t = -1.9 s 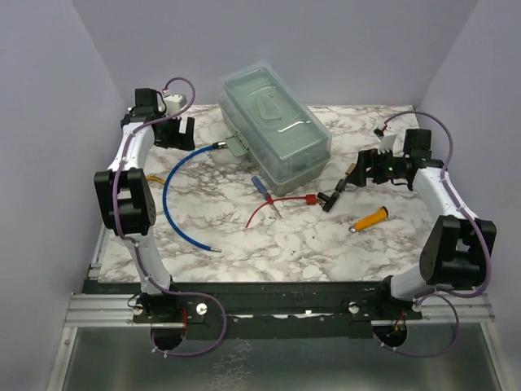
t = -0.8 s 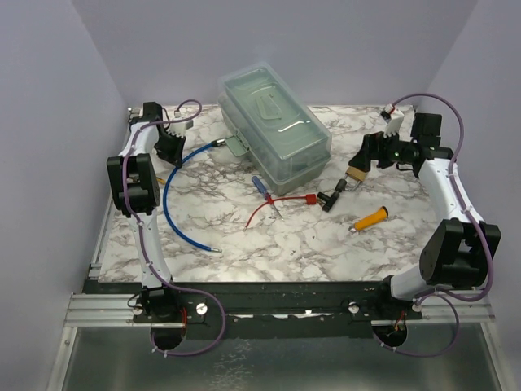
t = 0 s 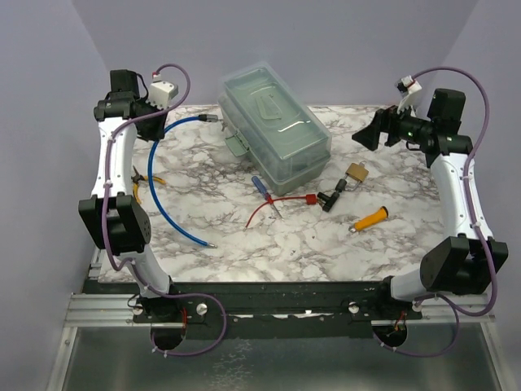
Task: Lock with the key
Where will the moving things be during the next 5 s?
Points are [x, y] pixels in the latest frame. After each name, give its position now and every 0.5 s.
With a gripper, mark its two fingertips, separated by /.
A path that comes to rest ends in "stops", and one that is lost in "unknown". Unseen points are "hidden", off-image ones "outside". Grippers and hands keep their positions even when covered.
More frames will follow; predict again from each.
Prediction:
blue cable lock: [179, 178] [203, 176] [231, 175] [257, 174] [266, 169] [273, 167] [265, 175] [262, 177] [261, 174] [273, 135] [267, 131]
small silver keys on a ring: [222, 124] [253, 146] [289, 172] [322, 196] [323, 197] [325, 196] [331, 195] [321, 198] [313, 197] [309, 176] [296, 171]
robot's left gripper: [162, 134]/[163, 135] [189, 110]/[191, 111] [246, 130]/[246, 132] [264, 140]/[264, 142] [237, 119]/[249, 151] [232, 120]/[247, 149] [252, 151]/[252, 153] [249, 153]/[250, 156] [247, 147]/[250, 154] [188, 131]/[209, 141] [220, 128]/[230, 147]
robot's right gripper: [353, 135]/[373, 126] [337, 115]/[352, 100] [293, 131]/[302, 112] [279, 171]/[283, 162] [285, 168]/[286, 166] [286, 166]/[286, 163] [287, 177]/[291, 158] [291, 180]/[296, 165] [295, 167]/[296, 166] [301, 135]/[302, 133] [298, 125]/[298, 122]

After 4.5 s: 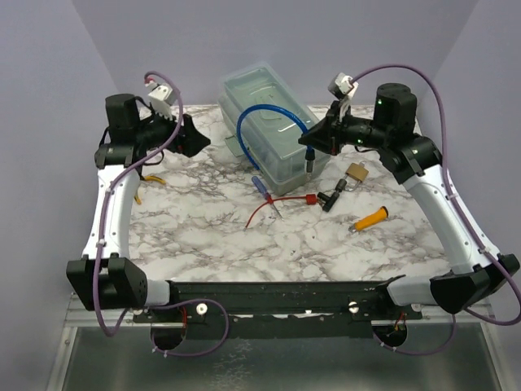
blue cable lock: [274, 135] [267, 132] [260, 127] [253, 121] [256, 116] [258, 102] [252, 101] [255, 99] [258, 99] [255, 108] [249, 112]
small silver keys on a ring: [309, 177] [297, 171] [287, 167] [285, 165] [282, 162] [279, 160] [278, 158] [278, 154] [278, 153] [280, 165] [283, 166]
robot's left gripper: [191, 130]/[211, 140] [214, 126]/[226, 144] [267, 131]/[271, 153] [203, 98]/[218, 112] [189, 97]/[209, 106] [254, 129]/[259, 144] [287, 142]/[288, 149] [286, 137]/[289, 139] [253, 123]/[274, 144] [185, 125]/[200, 132] [188, 138]/[199, 149]
robot's right gripper: [300, 138]/[301, 136] [299, 125]/[299, 122] [290, 118]/[290, 116] [290, 113]/[290, 112] [288, 112]/[289, 111] [286, 106]/[287, 105] [284, 108]/[284, 107] [283, 104]/[283, 103] [282, 103]/[282, 103] [281, 115]/[281, 114] [283, 116]/[283, 115]

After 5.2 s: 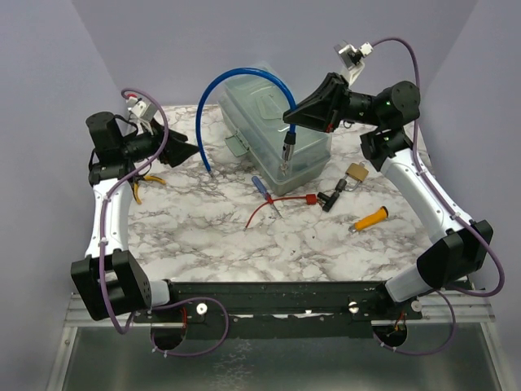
blue cable lock: [247, 114] [249, 114] [247, 112] [253, 83] [269, 63] [277, 57] [275, 56] [275, 57] [276, 59] [279, 59] [281, 64]
small silver keys on a ring: [284, 167] [285, 166] [285, 166] [278, 156] [273, 141] [271, 134] [271, 136] [272, 135] [271, 135] [278, 137] [282, 140]
robot's left gripper: [188, 137]/[199, 147] [201, 139]/[210, 149] [205, 147]/[209, 151] [231, 120]/[231, 121] [256, 94]/[257, 94] [265, 88]/[266, 88] [259, 81]/[260, 81] [259, 82]/[260, 82] [259, 83]/[261, 84] [267, 89]/[269, 90] [269, 92]/[270, 92]
robot's right gripper: [284, 116]/[284, 115] [285, 116]/[285, 114] [285, 116]/[285, 114] [285, 108]/[285, 106] [291, 89]/[291, 89] [295, 85]/[295, 85] [294, 86]/[294, 86] [294, 85]/[295, 86] [294, 85]/[294, 86] [296, 84]/[296, 85] [296, 88]/[296, 89]

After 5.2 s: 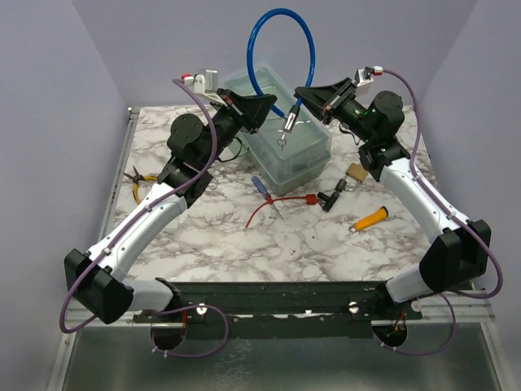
blue cable lock: [282, 68] [286, 71] [288, 66] [296, 58] [297, 56] [297, 56] [297, 57] [297, 58] [299, 54] [303, 49] [289, 56]
small silver keys on a ring: [282, 141] [287, 146] [288, 141] [293, 133] [295, 132] [295, 132] [298, 133] [299, 135] [298, 138] [294, 146] [254, 131]
robot's left gripper: [274, 96]/[275, 96] [278, 106]/[281, 107] [266, 87]/[276, 94] [263, 106]/[276, 116] [283, 117]/[292, 129] [291, 118]/[297, 126] [297, 125]/[300, 128] [298, 125]/[298, 125] [299, 128]/[299, 128] [297, 148]/[297, 148] [264, 129]/[264, 129]
robot's right gripper: [296, 90]/[296, 92] [299, 92]/[298, 93] [309, 88]/[309, 88] [319, 77]/[319, 78] [319, 77]/[319, 78] [319, 77]/[319, 78] [319, 77]/[319, 77] [319, 77]/[319, 77] [320, 74]/[320, 75] [328, 67]/[328, 67] [326, 70]/[326, 70]

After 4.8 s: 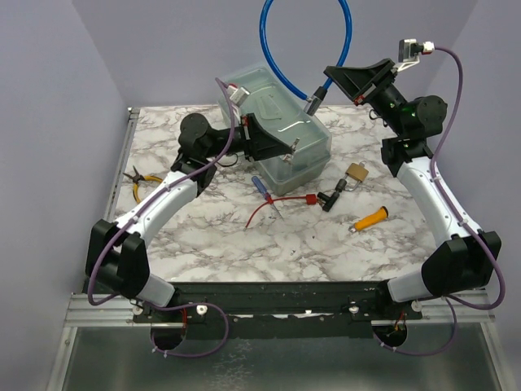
blue cable lock: [306, 47] [263, 68] [186, 101] [183, 122] [181, 131] [190, 139] [194, 141] [194, 141] [194, 141] [193, 142] [184, 159]
small silver keys on a ring: [291, 151] [200, 103] [119, 102] [114, 108] [113, 109] [116, 112] [130, 115] [169, 121] [186, 135] [189, 149] [184, 160]
robot's left gripper: [291, 147]/[291, 147] [200, 100]/[200, 100] [118, 103]/[118, 103] [110, 108]/[110, 108] [111, 109]/[111, 109] [113, 111]/[113, 111] [127, 114]/[127, 114] [167, 115]/[167, 115] [184, 129]/[184, 129] [187, 149]/[187, 149] [183, 170]/[183, 170]
robot's right gripper: [328, 67]/[328, 67] [289, 88]/[289, 88] [212, 114]/[213, 113] [196, 133]/[198, 133] [196, 140]/[198, 139] [187, 131]/[197, 125] [183, 125]/[193, 116] [200, 133]/[212, 110] [240, 143]/[255, 121] [267, 124]/[286, 108] [274, 126]/[293, 112]

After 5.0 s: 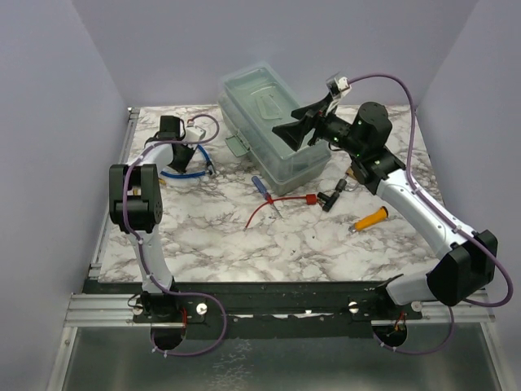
robot's left gripper: [183, 170]/[183, 170] [186, 157]/[186, 157] [175, 158]/[197, 165] [172, 133]/[197, 137] [185, 132]/[207, 132] [191, 139]/[212, 142] [195, 140]/[214, 143] stops
robot's right gripper: [274, 126]/[293, 111] [290, 123]/[309, 114] [326, 120]/[344, 119] [362, 137]/[378, 141] [359, 163]/[376, 162] [341, 184]/[354, 175] [319, 207]/[321, 189] [312, 207]/[313, 188] [310, 211]/[310, 195] [307, 211]/[306, 200] [316, 201]/[317, 192]

